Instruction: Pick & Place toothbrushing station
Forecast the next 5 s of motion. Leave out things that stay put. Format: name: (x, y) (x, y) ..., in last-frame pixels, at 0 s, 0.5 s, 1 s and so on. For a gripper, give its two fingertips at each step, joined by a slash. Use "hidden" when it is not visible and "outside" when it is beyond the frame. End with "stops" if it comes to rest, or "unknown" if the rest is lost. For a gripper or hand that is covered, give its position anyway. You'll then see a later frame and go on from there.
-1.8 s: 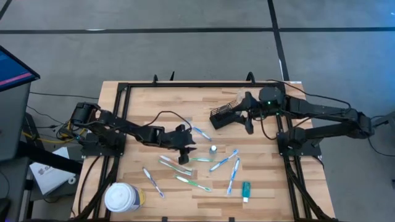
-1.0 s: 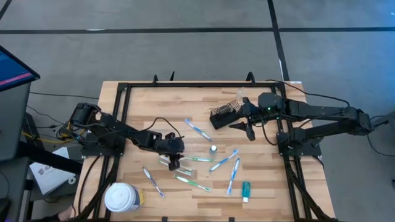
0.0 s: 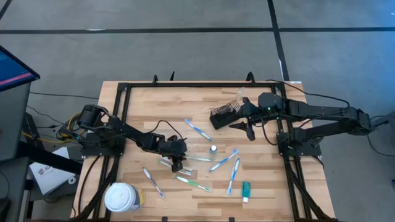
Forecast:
green and white toothbrush: (197, 158) (196, 156) (200, 151) (200, 149) (198, 142) stops
robot's left gripper: (184, 156)/(185, 160) (185, 157)/(185, 157) (187, 153)/(187, 153) (186, 150)/(186, 150) (187, 144)/(188, 144) stops
robot's right gripper: (229, 126)/(229, 119) (229, 126)/(229, 120) (224, 131)/(223, 125) (220, 141)/(219, 136) (217, 140)/(217, 134) (208, 141)/(207, 136) (206, 146)/(204, 139) (205, 142)/(204, 136) (206, 139)/(205, 138) stops

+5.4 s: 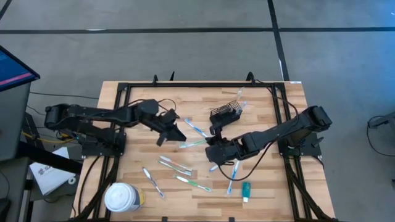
green and white toothbrush: (196, 143) (192, 136) (189, 129) (187, 124) (188, 121) (188, 120) (186, 121) stops
robot's left gripper: (186, 139)/(185, 140) (181, 126)/(181, 128) (181, 125)/(181, 127) (187, 123)/(186, 125) (189, 121)/(189, 125) (189, 124)/(188, 130) (187, 120)/(187, 126) (186, 119)/(186, 125) (193, 119)/(193, 126) (192, 122)/(192, 123) (194, 123)/(194, 124)
robot's right gripper: (206, 139)/(206, 139) (210, 137)/(210, 137) (209, 129)/(209, 129) (204, 125)/(204, 124) (201, 124)/(201, 123) (199, 123)/(199, 123) (198, 125)/(198, 124) (196, 123)/(196, 123) (194, 123)/(194, 122) (194, 123)/(194, 122) (194, 127)/(194, 122)

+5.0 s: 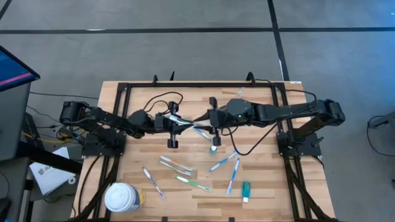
green and white toothbrush: (183, 121) (186, 120) (188, 120) (192, 119) (195, 119) (195, 120) (195, 120) (198, 117) (207, 109) (223, 105) (232, 102)
robot's left gripper: (194, 123)/(194, 124) (197, 122)/(197, 122) (197, 122)/(197, 122) (204, 121)/(204, 122) (204, 123)/(204, 124) (204, 123)/(204, 123) (204, 122)/(204, 123) (204, 120)/(204, 123) stops
robot's right gripper: (194, 127)/(194, 122) (195, 128)/(194, 121) (194, 126)/(194, 119) (196, 125)/(195, 118) (195, 123)/(195, 116) (194, 122)/(194, 115) (193, 121)/(193, 117) (194, 119)/(194, 118) (205, 108)/(205, 108) (224, 100)/(224, 100) (230, 98)/(231, 98)

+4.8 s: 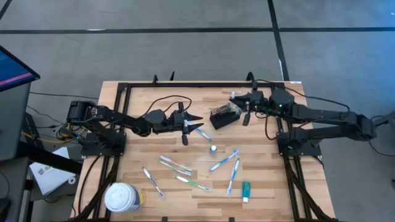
green and white toothbrush: (232, 102) (233, 102) (234, 102) (236, 100) (237, 100) (239, 101) (240, 102) (240, 104) (238, 106) (236, 108) (235, 108)
robot's right gripper: (230, 98)/(230, 98) (231, 98)/(231, 98) (233, 98)/(233, 97) (234, 95)/(234, 95) (236, 94)/(236, 94) (238, 95)/(238, 95) (240, 97)/(241, 97) (237, 99)/(237, 99) (233, 103)/(234, 101) (233, 104)/(234, 101) (235, 103)/(237, 98)

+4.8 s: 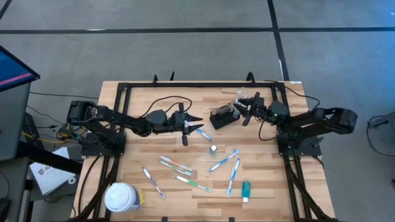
robot's left gripper: (203, 120)/(204, 125) (203, 120)/(204, 125) (199, 116)/(201, 121) (191, 114)/(192, 117) (185, 111)/(187, 115) (184, 114)/(186, 119) (183, 116)/(185, 122) (186, 124)/(186, 124) (187, 126)/(187, 126) (189, 122)/(189, 122) (191, 120)/(191, 120)
robot's right gripper: (233, 103)/(235, 99) (237, 104)/(239, 99) (236, 115)/(237, 110) (230, 126)/(230, 121) (230, 128)/(230, 123) (230, 128)/(230, 123) (230, 128)/(230, 123) (230, 128)/(230, 123) (230, 128)/(230, 123) (230, 128)/(230, 123) (226, 130)/(226, 125)

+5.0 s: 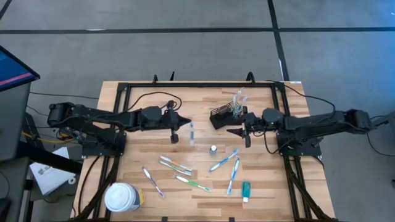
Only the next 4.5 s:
robot's right gripper: (226, 130)/(226, 125) (216, 133)/(216, 128) (205, 134)/(205, 129) (199, 133)/(198, 128) (199, 133)/(198, 127) (197, 133)/(196, 127) (194, 131)/(193, 126) (194, 130)/(193, 127) stops

